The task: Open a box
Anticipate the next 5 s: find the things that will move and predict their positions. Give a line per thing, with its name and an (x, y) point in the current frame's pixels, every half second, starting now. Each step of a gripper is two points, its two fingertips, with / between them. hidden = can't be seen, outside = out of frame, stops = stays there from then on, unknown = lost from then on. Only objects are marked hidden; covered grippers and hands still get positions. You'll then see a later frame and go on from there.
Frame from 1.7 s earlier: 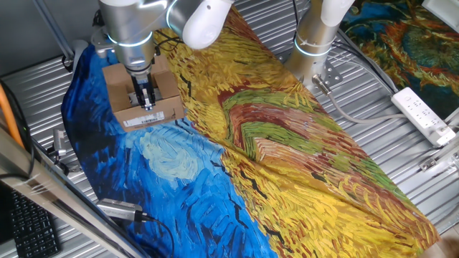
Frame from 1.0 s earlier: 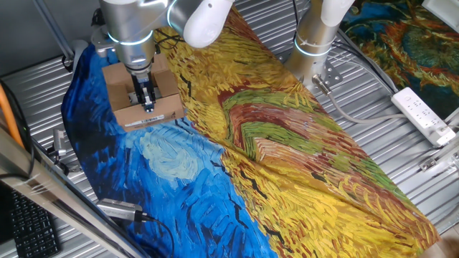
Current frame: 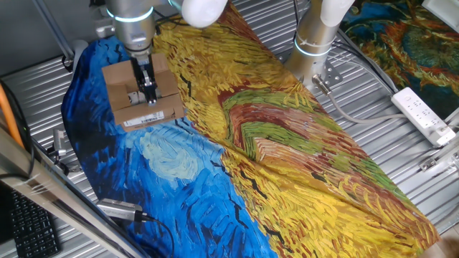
robot gripper: (152, 105)/(151, 102) (150, 97)/(150, 94) (148, 89)/(148, 86) (149, 90)/(149, 87) (151, 91)/(150, 88) (153, 94)/(152, 91) (156, 96)/(156, 93) (158, 95)/(158, 92) (159, 91)/(159, 88) (163, 85)/(162, 83) (169, 80)/(168, 78)

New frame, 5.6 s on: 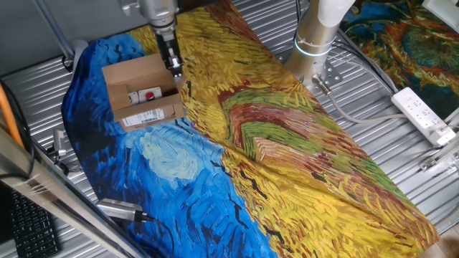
robot gripper: (178, 77)/(177, 74) (183, 76)/(183, 73) (187, 74)/(186, 71) (189, 75)/(188, 72) (188, 77)/(187, 74) (187, 79)/(186, 76) (185, 81)/(184, 78) (183, 83)/(182, 80) (182, 84)/(182, 81) (183, 82)/(183, 79) (185, 79)/(184, 76)

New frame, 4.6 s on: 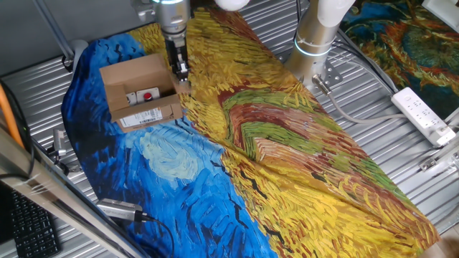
robot gripper: (184, 82)/(183, 79) (185, 78)/(184, 75) (174, 80)/(174, 77) (164, 86)/(163, 83) (153, 92)/(152, 90) (142, 99)/(141, 96) (141, 101)/(140, 98) (140, 102)/(139, 100) (138, 101)/(138, 98) stops

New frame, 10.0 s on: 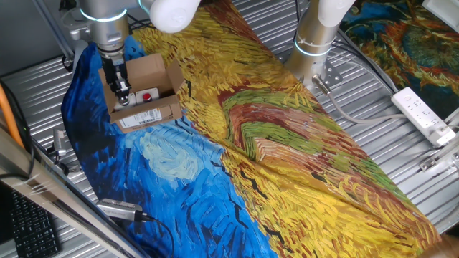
robot gripper: (125, 102)/(124, 100) (122, 98)/(121, 95) (116, 97)/(116, 94) (111, 96)/(110, 93) (108, 97)/(107, 94) (104, 99)/(104, 96) (101, 100)/(100, 97) (100, 103)/(99, 100) (99, 104)/(98, 101) (98, 107)/(97, 104) (98, 108)/(98, 105)

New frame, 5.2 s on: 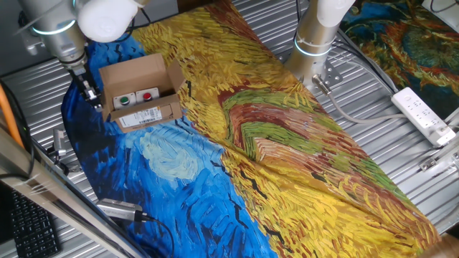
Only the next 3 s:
robot gripper: (99, 108)/(98, 105) (100, 108)/(99, 105) (100, 108)/(99, 105) (111, 100)/(110, 97) (123, 91)/(122, 88) (134, 84)/(133, 82) (142, 84)/(141, 81)

